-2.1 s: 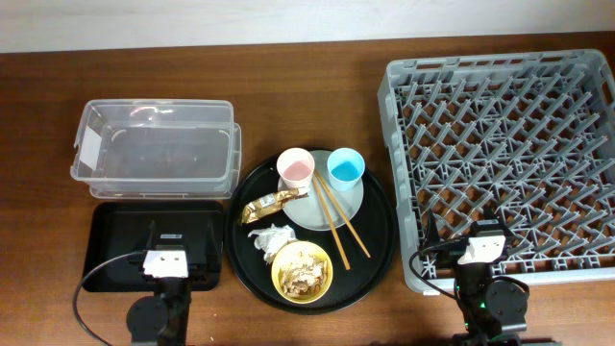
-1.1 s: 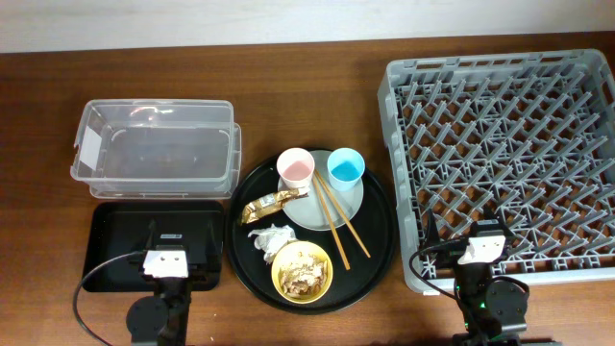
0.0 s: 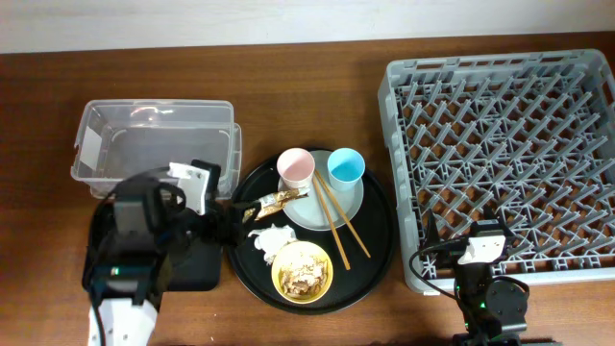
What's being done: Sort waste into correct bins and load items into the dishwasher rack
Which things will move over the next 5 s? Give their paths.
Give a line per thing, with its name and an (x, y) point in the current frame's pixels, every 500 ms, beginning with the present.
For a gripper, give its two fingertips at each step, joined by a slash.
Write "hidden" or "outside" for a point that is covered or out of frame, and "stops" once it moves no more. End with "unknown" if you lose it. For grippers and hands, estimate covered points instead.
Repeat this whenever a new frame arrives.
crumpled white napkin: (272, 241) (272, 241) (276, 241) hidden hidden (190, 158) stops
robot's left gripper: (219, 192)/(258, 205) (239, 242)/(282, 238) (257, 249)/(289, 240) (265, 212)/(265, 212) (150, 136)/(150, 136) (148, 143)/(184, 127) (250, 205)/(271, 220) (261, 198)/(280, 217) (259, 206)/(274, 220) (266, 214)/(266, 214) (225, 154)/(225, 154)

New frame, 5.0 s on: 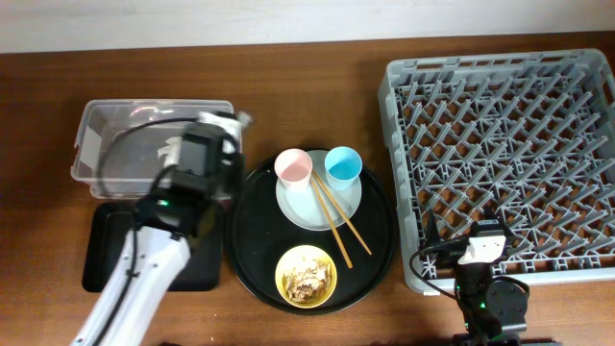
yellow bowl: (306, 277) (306, 277) (306, 277) (306, 277) (306, 277) (306, 277) (306, 277) (279, 267) (214, 241) (148, 215) (147, 213)
food scraps: (307, 279) (307, 279) (307, 279) (307, 279) (307, 279) hidden hidden hidden hidden (148, 220) (144, 241)
robot's left gripper: (225, 154)/(225, 154) (131, 146)/(152, 135) (171, 160)/(205, 152) (267, 226)/(297, 231) (325, 284)/(345, 293) (333, 284)/(343, 288) (332, 286)/(341, 290) (332, 286)/(334, 287) (308, 247)/(308, 247) (176, 193)/(176, 193) (153, 205)/(153, 205)

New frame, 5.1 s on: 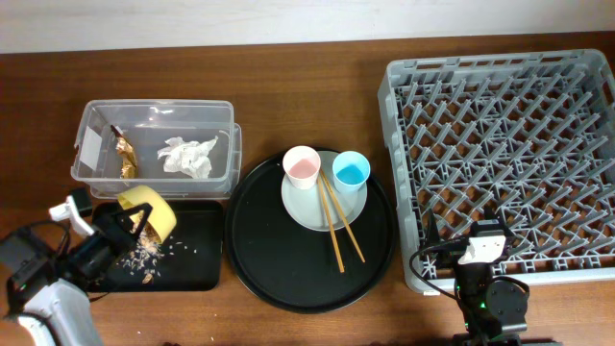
yellow bowl: (147, 212) (122, 209) (130, 206) (137, 204) (240, 229) (271, 253) stops
pink cup: (302, 166) (302, 166) (302, 166) (302, 166) (302, 166) (302, 166) (302, 166) (295, 154) (302, 164) (324, 189) (343, 200)
robot's left gripper: (151, 206)/(151, 206) (122, 207)/(122, 207) (124, 207)/(124, 207) (130, 201)/(130, 201) (293, 246)/(293, 246) (290, 223)/(313, 225) (277, 166)/(294, 163) (285, 162)/(285, 162) (278, 161)/(279, 161) (324, 184)/(325, 185) (331, 189)/(331, 189)
robot's right gripper: (431, 210)/(483, 206) (431, 210)/(483, 206) (431, 210)/(483, 206) (431, 210)/(483, 206) (431, 210)/(482, 206) (431, 210)/(482, 206) (431, 210)/(482, 206) (428, 212)/(479, 207) (388, 222)/(419, 192) (370, 233)/(361, 200) (356, 226)/(353, 191)

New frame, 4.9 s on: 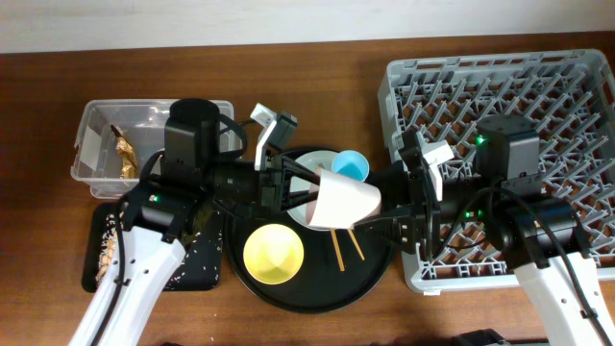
pink cup: (343, 200) (346, 193) (355, 168) (413, 139) hidden (420, 153) (420, 153) (420, 153) hidden hidden hidden
blue cup: (350, 170) (350, 170) (350, 170) (350, 170) (350, 170) (350, 170) (352, 166) (356, 159) (344, 164) (330, 169) (348, 160)
robot's left gripper: (331, 189)/(332, 189) (331, 190)/(331, 190) (300, 171)/(326, 180) (241, 189)/(287, 188) (245, 190)/(289, 189) (270, 155)/(299, 155) (338, 171)/(350, 173) (340, 168)/(340, 168) (271, 142)/(271, 142) (311, 159)/(311, 159) (279, 155)/(300, 159)
robot's right gripper: (356, 226)/(353, 193) (349, 222)/(346, 195) (344, 187)/(352, 165) (429, 149)/(455, 148) (412, 156)/(447, 155) (409, 143)/(457, 142) (409, 143)/(456, 142) (409, 143)/(456, 142) (374, 155)/(406, 154) (341, 190)/(334, 166) (349, 166)/(350, 150)

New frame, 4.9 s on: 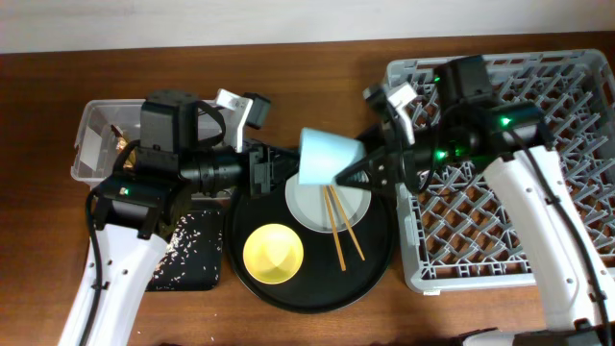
blue cup: (332, 158) (433, 177) (441, 194) (433, 203) (433, 203) (433, 203) (433, 203) (433, 203) (433, 203) hidden hidden
wooden chopstick: (331, 219) (331, 219) (331, 219) (331, 219) (331, 219) (335, 212) (357, 174) (395, 157) (442, 153) (461, 151) (461, 151)
wooden chopstick: (342, 211) (342, 211) (342, 211) (342, 211) (342, 211) (342, 211) (342, 211) (342, 211) (342, 211) (342, 211) (362, 193)
robot's left gripper: (294, 157)/(306, 162) (241, 159)/(275, 159) (239, 161)/(275, 161) (233, 159)/(270, 159) (131, 173)/(180, 152) stops
robot's right gripper: (339, 177)/(337, 158) (442, 189)/(470, 191) (436, 202)/(462, 204) (425, 202)/(461, 207) (323, 227)/(343, 216) (318, 222)/(333, 217) (326, 217)/(327, 217) (469, 127)/(470, 127) (466, 134)/(482, 133) (338, 173)/(361, 168) (335, 212)/(349, 206)

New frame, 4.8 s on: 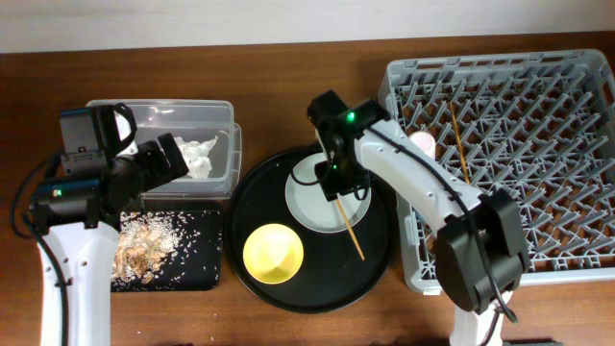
yellow bowl: (273, 254) (273, 254) (273, 254) (273, 254) (273, 254) (273, 254) hidden (273, 254) hidden (277, 249) (313, 165)
wooden chopstick: (342, 211) (391, 165) (448, 134) (460, 151) (449, 165) stops
robot's right gripper: (329, 195)/(351, 187) (344, 209)/(345, 209) (464, 130)/(465, 130) (461, 133)/(471, 132) (329, 182)/(359, 177) (238, 293)/(264, 261) (256, 285)/(261, 279) (255, 276)/(260, 270) (258, 283)/(270, 270) (263, 284)/(274, 272) (264, 232)/(264, 232)

